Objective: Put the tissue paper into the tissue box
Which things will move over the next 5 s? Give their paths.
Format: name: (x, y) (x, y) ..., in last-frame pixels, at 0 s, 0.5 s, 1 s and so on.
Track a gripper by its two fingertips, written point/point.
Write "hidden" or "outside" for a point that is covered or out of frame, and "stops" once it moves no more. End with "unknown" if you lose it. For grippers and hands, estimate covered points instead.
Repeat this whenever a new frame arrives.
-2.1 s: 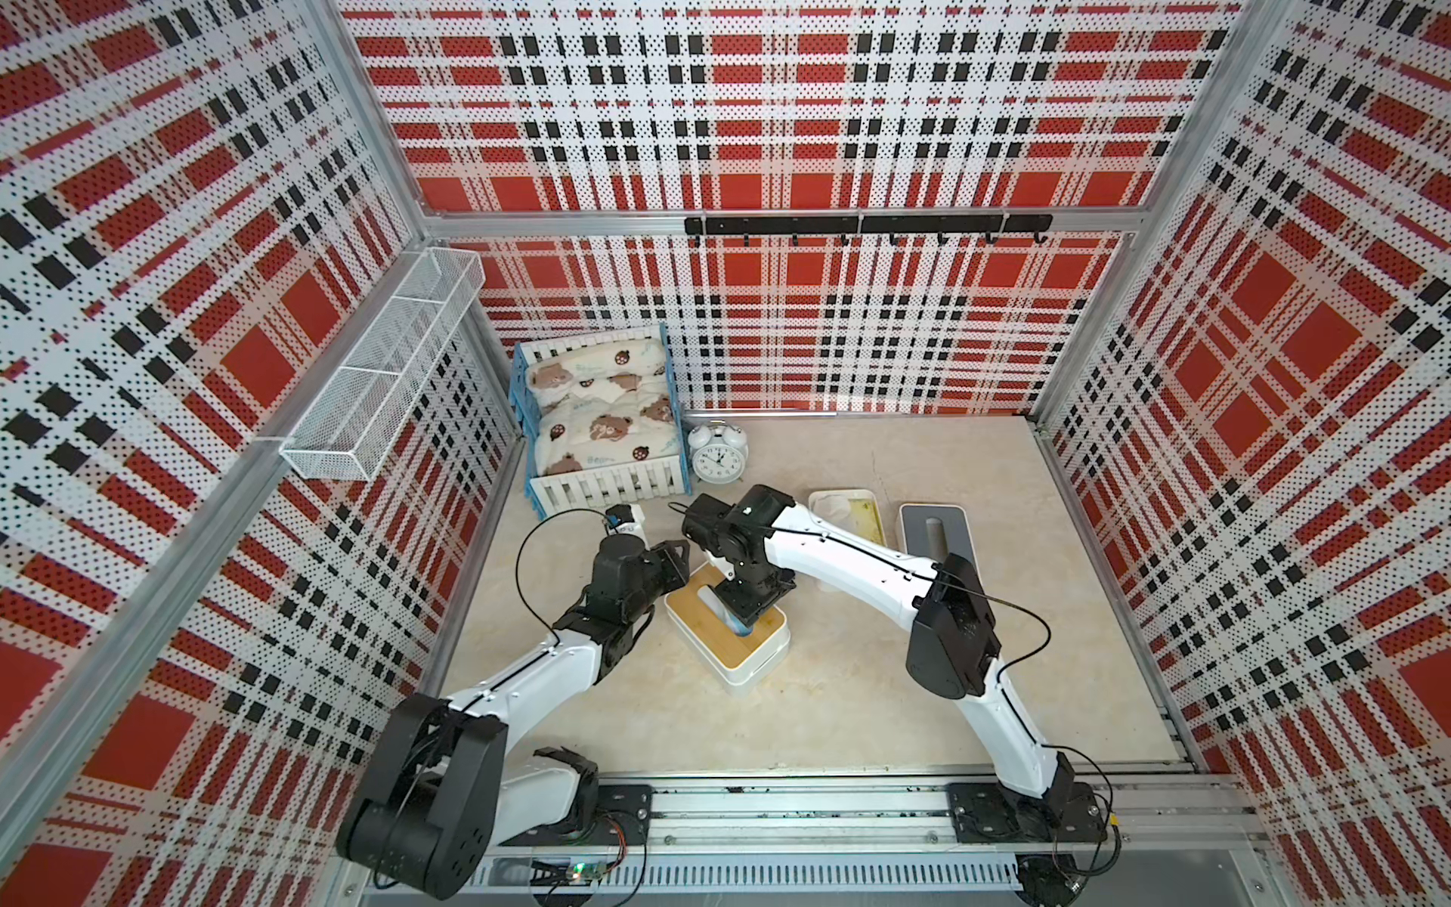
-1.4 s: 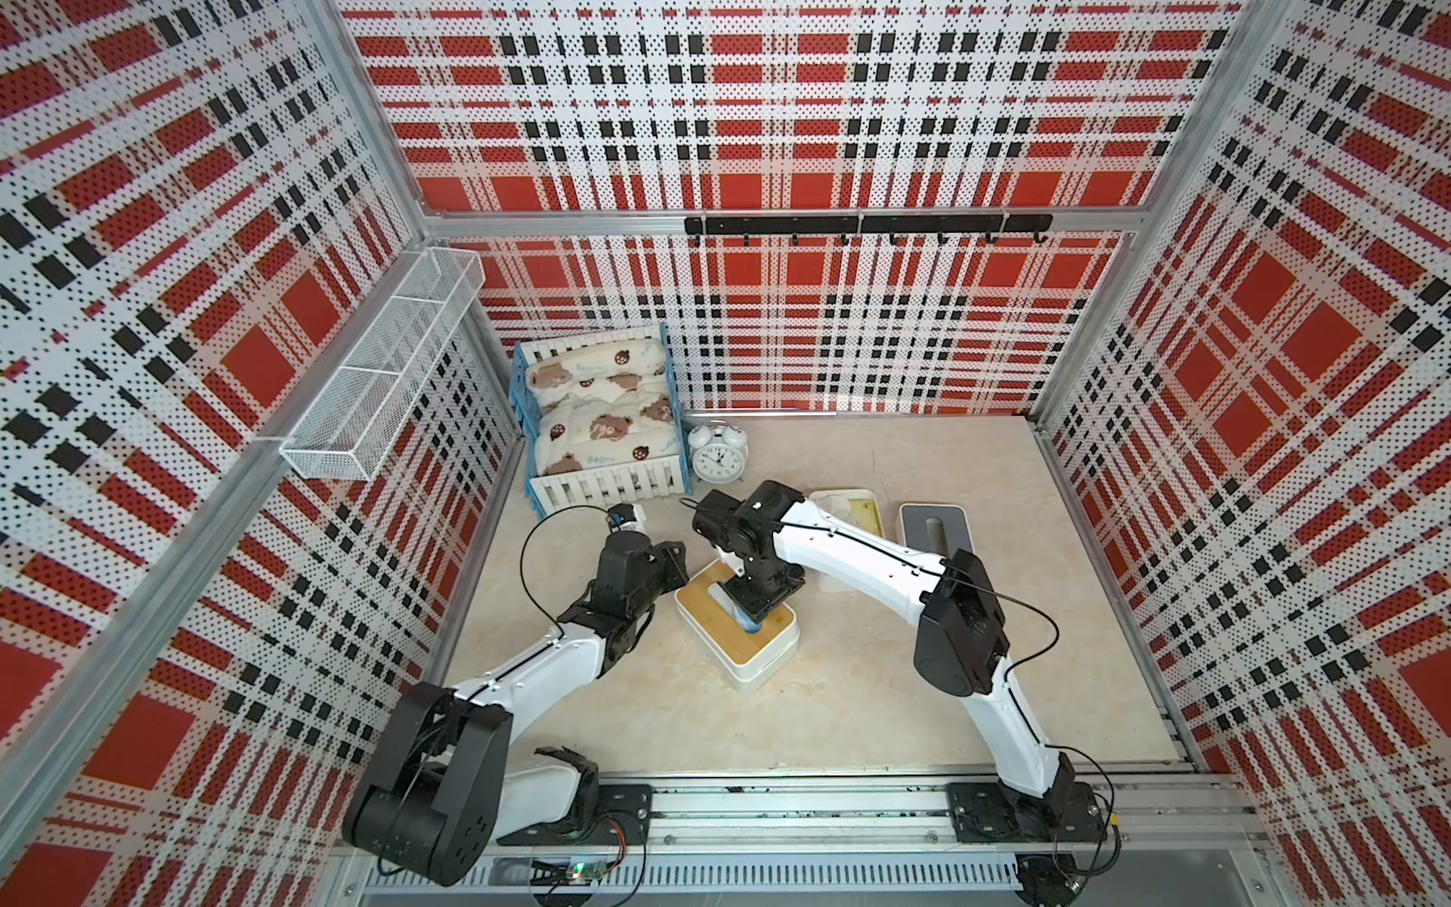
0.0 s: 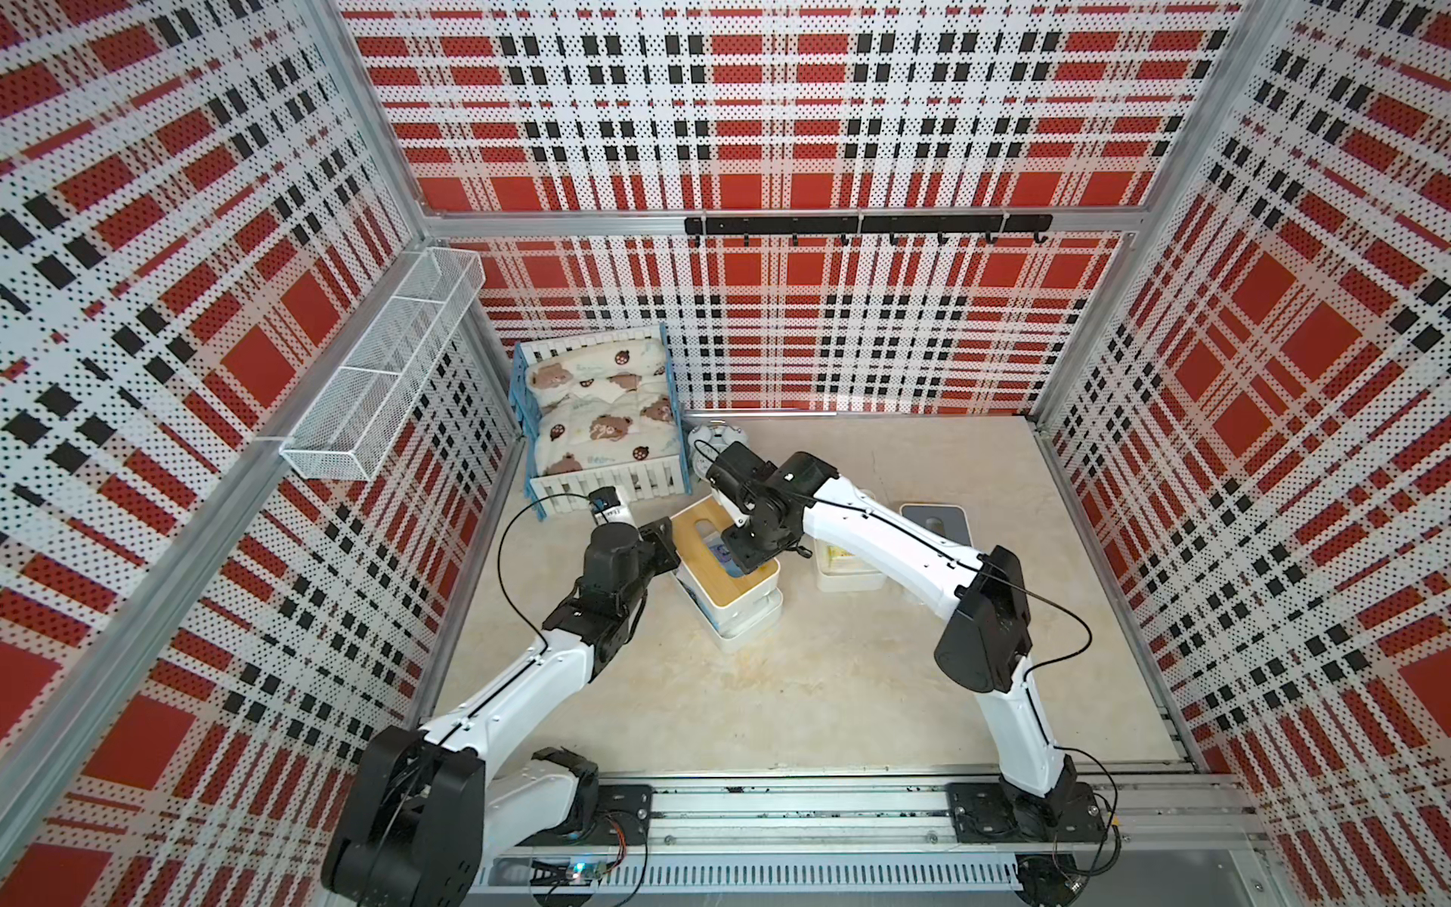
wood-topped tissue box cover: (725, 560) (730, 558) (730, 567) (726, 570) (728, 582) (732, 589) (732, 588) (732, 584) (732, 576) stops
robot's left gripper: (658, 526)/(670, 522) (657, 528)/(669, 523) (657, 538)/(669, 534) (651, 544)/(662, 539) (648, 547)/(659, 542) (645, 547)/(657, 542) (649, 554)/(659, 549) (667, 534)/(677, 530) stops
robot's right gripper: (740, 558)/(763, 544) (748, 553)/(772, 539) (749, 563)/(772, 549) (745, 567)/(768, 553) (745, 580)/(768, 566) (752, 585)/(774, 570) (748, 582)/(770, 568) (749, 580)/(771, 566) (747, 568)/(769, 555) stops

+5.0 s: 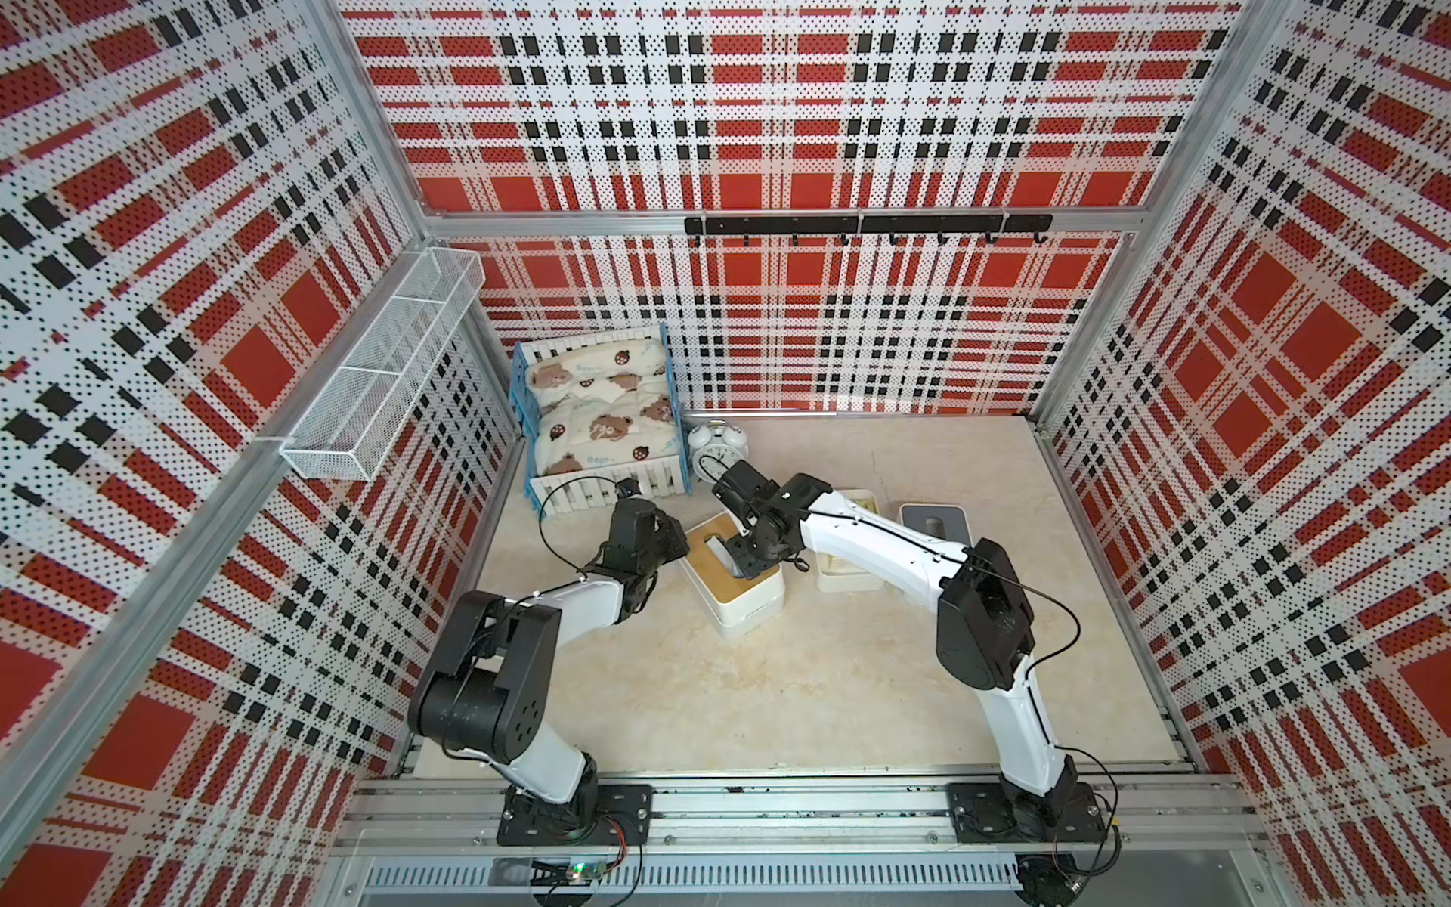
robot's left gripper: (670, 529)/(679, 525) (667, 516)/(678, 512) (669, 515)/(679, 511) (646, 522)/(651, 519) (665, 522)/(672, 519) (671, 550)/(680, 545) (667, 565)/(694, 548) (675, 559)/(695, 540) (700, 530)/(716, 513) (674, 528)/(691, 511) (668, 527)/(696, 514)
robot's right gripper: (745, 562)/(768, 549) (745, 559)/(768, 546) (744, 559)/(768, 547) (745, 568)/(768, 556) (743, 570)/(766, 558) (751, 555)/(788, 541) (759, 579)/(793, 568) (748, 579)/(780, 571) (738, 596)/(766, 589) (756, 570)/(787, 563) (760, 533)/(785, 528)

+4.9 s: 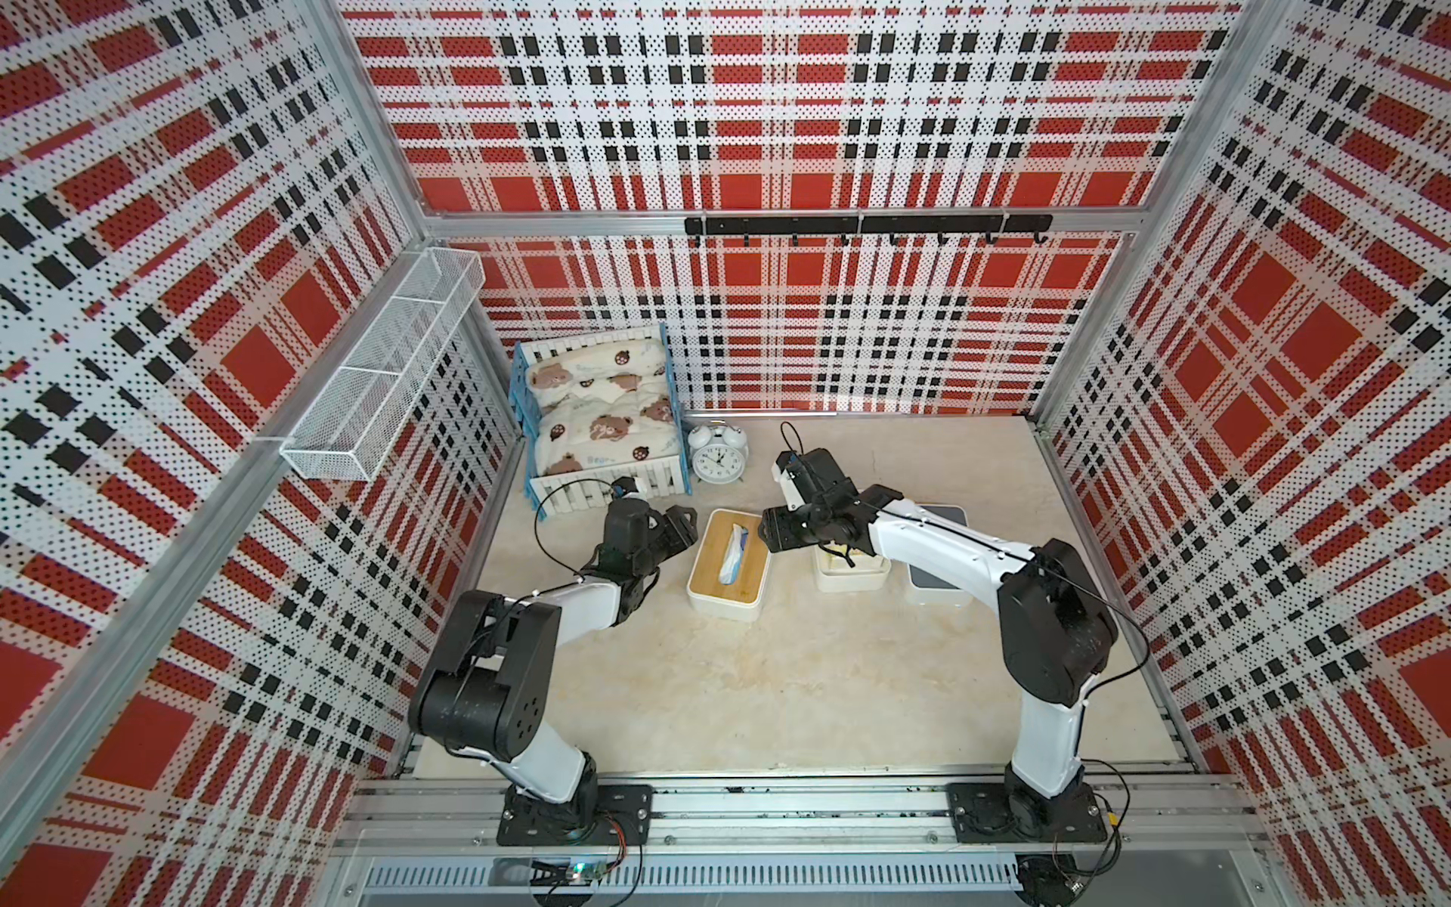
robot's left gripper: (669, 527)/(695, 513) (674, 539)/(705, 529) (676, 545)/(707, 536) (673, 550)/(703, 540) (684, 514)/(704, 510) (717, 524)/(738, 525) (720, 527)/(739, 529) (718, 533)/(736, 534) (730, 535)/(732, 535) (729, 522)/(731, 523) (728, 518)/(730, 518)
robot's right gripper: (760, 532)/(788, 527) (767, 544)/(788, 539) (756, 542)/(776, 537) (735, 539)/(754, 535) (771, 548)/(790, 544) (843, 531)/(864, 528) (873, 559)/(895, 556) stops

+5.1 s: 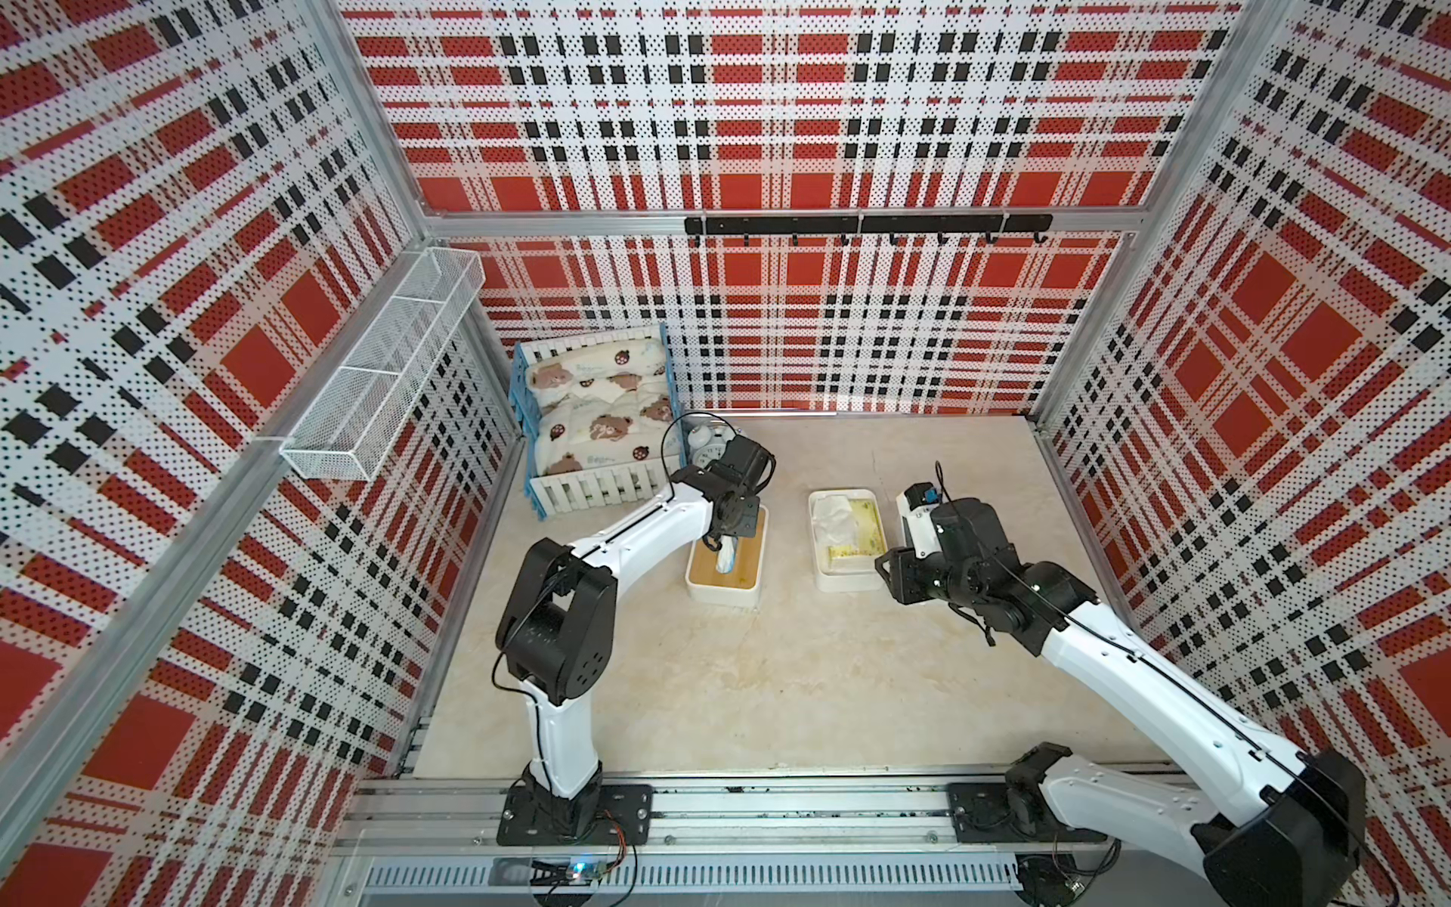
grey-topped tissue box cover: (939, 551) (939, 551) (939, 551) (939, 551) (939, 551) (940, 551) (944, 550) (936, 529) (888, 495) (845, 486) (840, 495)
robot's left gripper: (727, 518)/(729, 518) (696, 475)/(720, 476) (765, 500)/(787, 502) (806, 479)/(825, 480) (792, 468)/(810, 468) (794, 472)/(811, 473) (789, 488)/(806, 488) (792, 464)/(809, 464) (763, 453)/(779, 452) (751, 457)/(766, 455) (749, 456)/(764, 453)
robot's right gripper: (878, 564)/(898, 561) (888, 555)/(914, 551) (936, 536)/(974, 537) (948, 536)/(992, 542) (937, 551)/(990, 558) (946, 556)/(991, 561) (949, 568)/(979, 572) (949, 542)/(977, 545) (886, 484)/(910, 484) (859, 492)/(883, 490) (848, 504)/(871, 501)

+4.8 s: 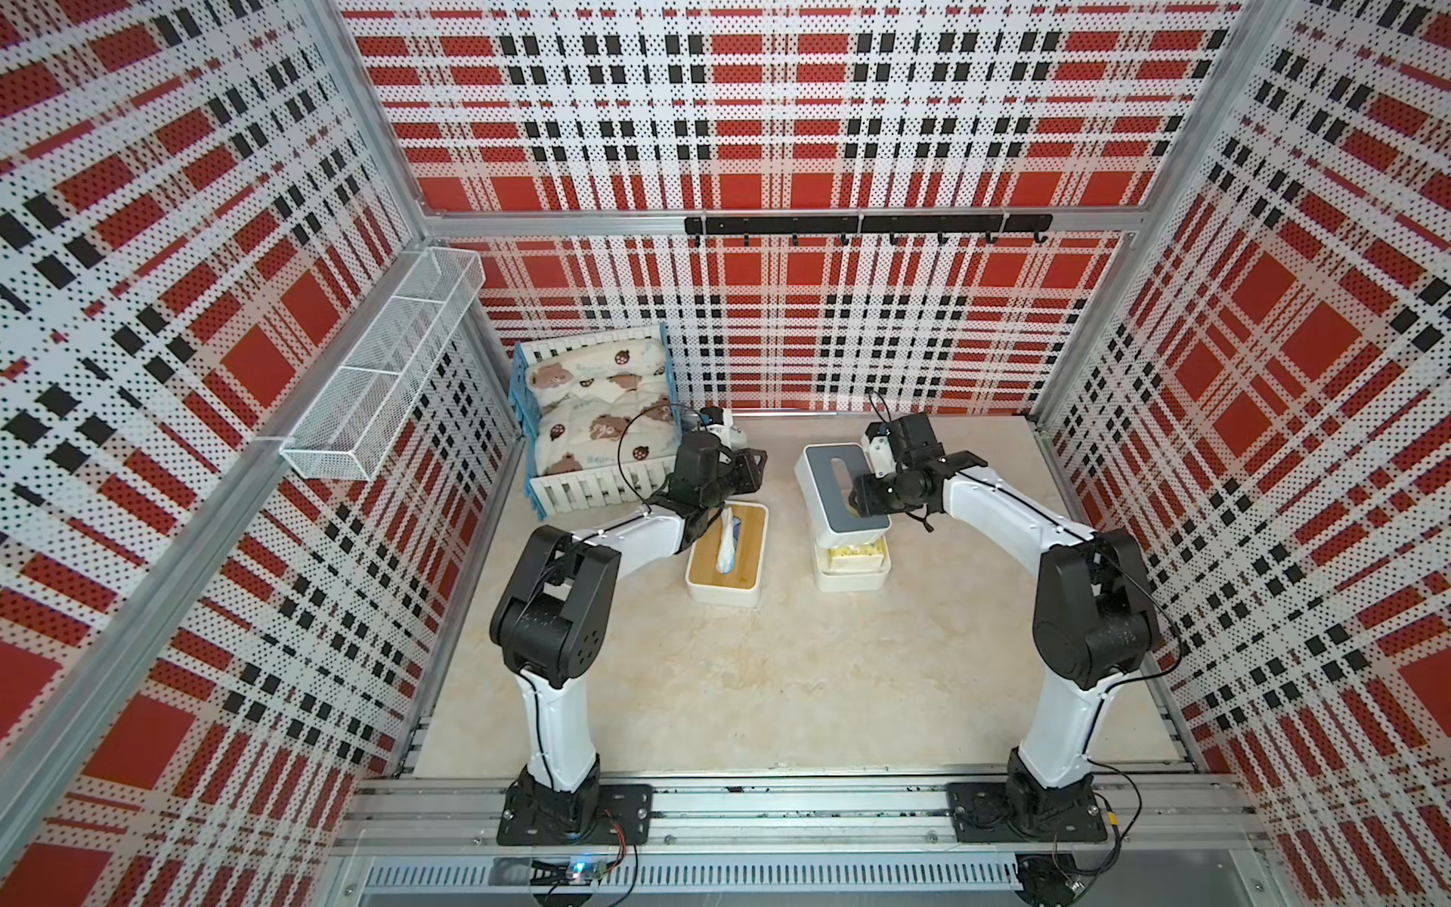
grey-topped tissue box cover: (841, 494) (839, 497) (821, 497) (816, 492) (812, 490) (814, 488) (832, 492) (828, 503) (823, 519) stops
robot's right gripper: (851, 501)/(874, 498) (845, 503)/(867, 500) (829, 501)/(851, 499) (824, 500)/(844, 498) (810, 500)/(830, 499) (825, 488)/(847, 486) (841, 502)/(865, 499) (838, 504)/(862, 501) (830, 522)/(854, 519) (846, 518)/(871, 514) (840, 529)/(864, 525)

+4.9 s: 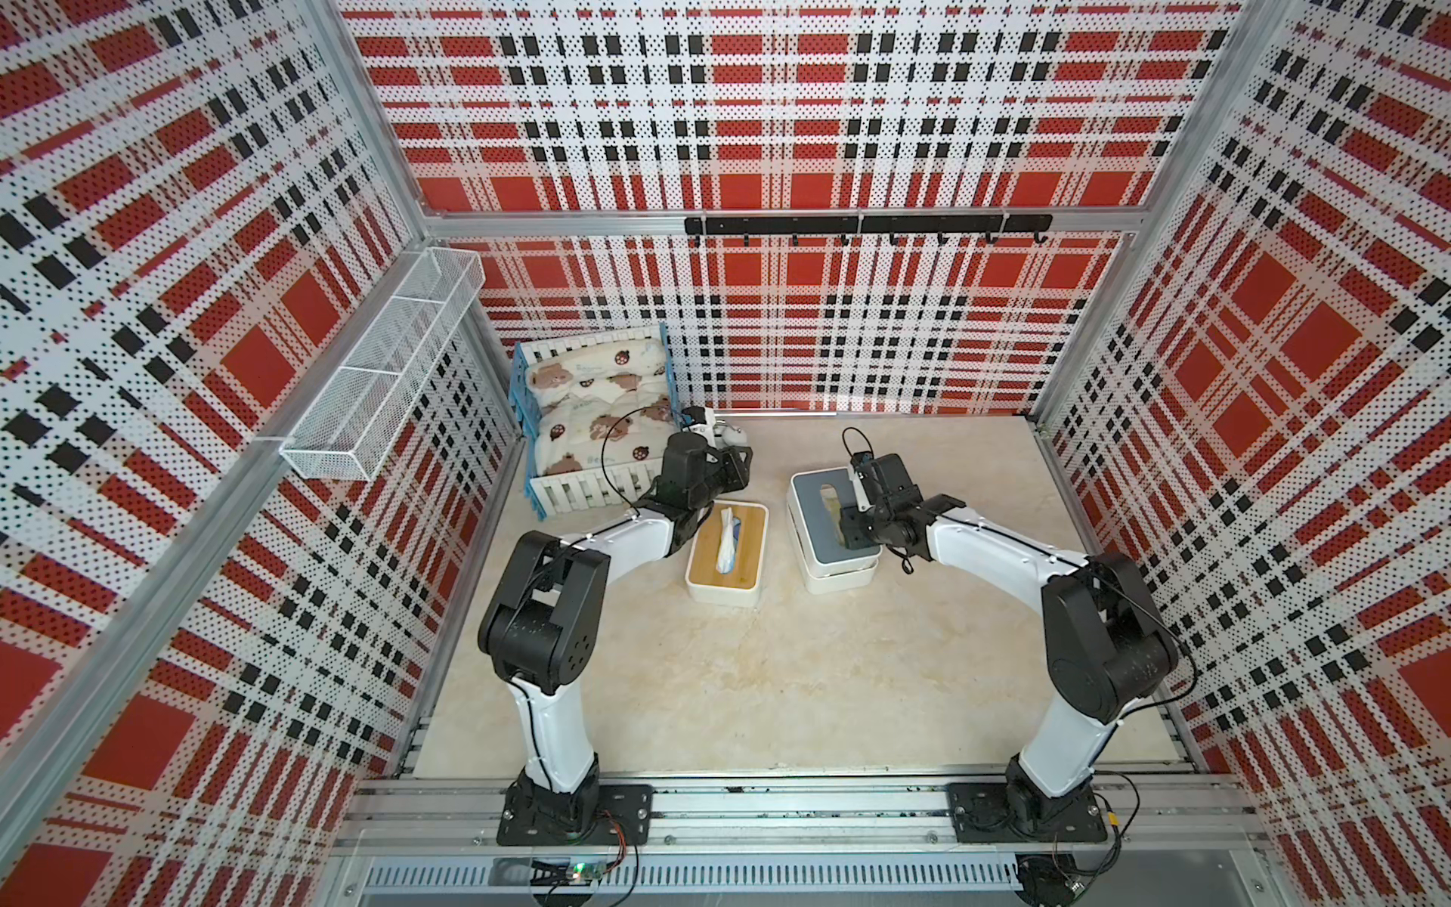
grey-topped tissue box cover: (834, 524) (816, 526) (832, 490) (832, 528) (828, 529) (824, 530) (830, 534) (824, 540) (828, 551) (832, 542) (831, 538)
robot's right gripper: (843, 526)/(867, 521) (827, 527)/(850, 524) (843, 493)/(867, 490) (844, 529)/(869, 523) (835, 520)/(859, 513) (832, 528)/(856, 521) (843, 534)/(869, 526) (839, 540)/(864, 530) (839, 548)/(864, 534) (846, 541)/(871, 529) (832, 539)/(857, 529)

